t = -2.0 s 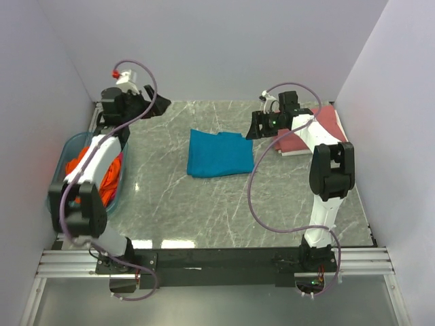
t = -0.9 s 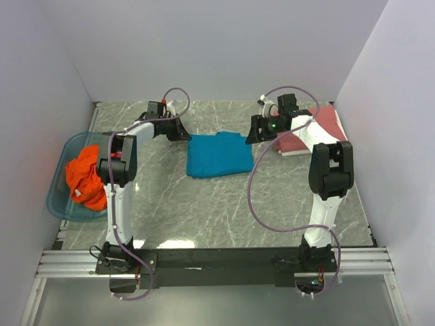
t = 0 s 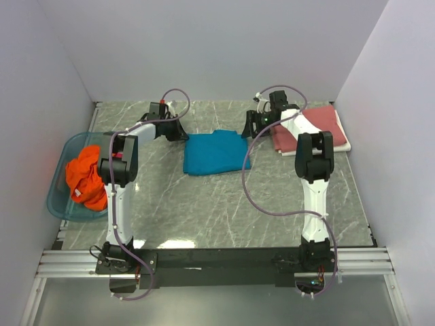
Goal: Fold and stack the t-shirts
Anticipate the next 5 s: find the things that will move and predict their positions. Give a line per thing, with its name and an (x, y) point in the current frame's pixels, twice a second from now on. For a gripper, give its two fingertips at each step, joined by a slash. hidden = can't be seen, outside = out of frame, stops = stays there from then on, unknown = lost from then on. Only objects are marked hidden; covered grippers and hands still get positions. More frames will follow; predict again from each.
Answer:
robot's left gripper: (188, 138)/(188, 138) (189, 138)/(189, 138) (188, 140)/(188, 140) (183, 135)/(183, 135) (177, 137)/(177, 137) (159, 129)/(173, 123) (147, 123)/(164, 117) (147, 162)/(164, 158) (173, 176)/(179, 170) (187, 166)/(192, 163) (185, 168)/(191, 164)
robot's right gripper: (241, 137)/(251, 138) (239, 136)/(246, 138) (240, 137)/(240, 137) (238, 125)/(238, 125) (233, 118)/(233, 118) (232, 124)/(242, 125) (235, 141)/(247, 142) (227, 149)/(238, 150) stops

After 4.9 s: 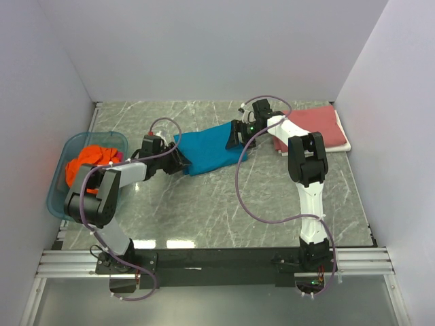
folded blue t-shirt: (210, 149) (210, 149) (210, 149) (209, 149) (209, 149) (207, 151) (204, 153) (215, 147) (238, 138) (258, 134) (273, 127)
robot's left gripper: (185, 167)/(191, 163) (191, 169)/(191, 169) (188, 166)/(188, 166) (167, 160)/(177, 155) (138, 160)/(156, 155) (132, 163)/(152, 159) (133, 164)/(152, 160) (132, 164)/(152, 161) (134, 164)/(154, 162) stops
robot's right gripper: (225, 149)/(236, 151) (226, 149)/(236, 151) (227, 149)/(237, 151) (226, 149)/(236, 151) (229, 140)/(243, 139) (221, 140)/(233, 140) (219, 147)/(222, 147) (229, 144)/(229, 144) (253, 122)/(253, 122) (267, 118)/(267, 118) (279, 111)/(279, 111)

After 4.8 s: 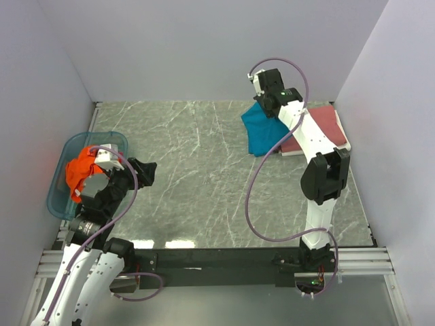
folded blue t-shirt: (270, 128) (278, 125) (286, 122) (289, 121) (293, 121) (296, 121) (299, 123) (302, 125) stops
robot's right gripper: (274, 111)/(274, 111) (286, 108)/(286, 108) (295, 102)/(295, 102) (297, 103)/(297, 103) (301, 102)/(301, 102) (307, 101)/(307, 101) (314, 104)/(314, 104) (321, 107)/(321, 107) (320, 112)/(331, 106) (289, 115)/(306, 107) (275, 141)/(297, 131)

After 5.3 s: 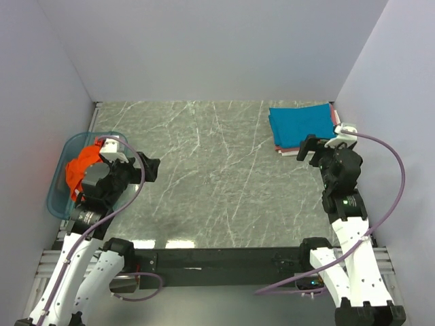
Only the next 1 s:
robot's right gripper: (302, 141)/(327, 143) (314, 145)/(337, 153) (317, 145)/(340, 153)

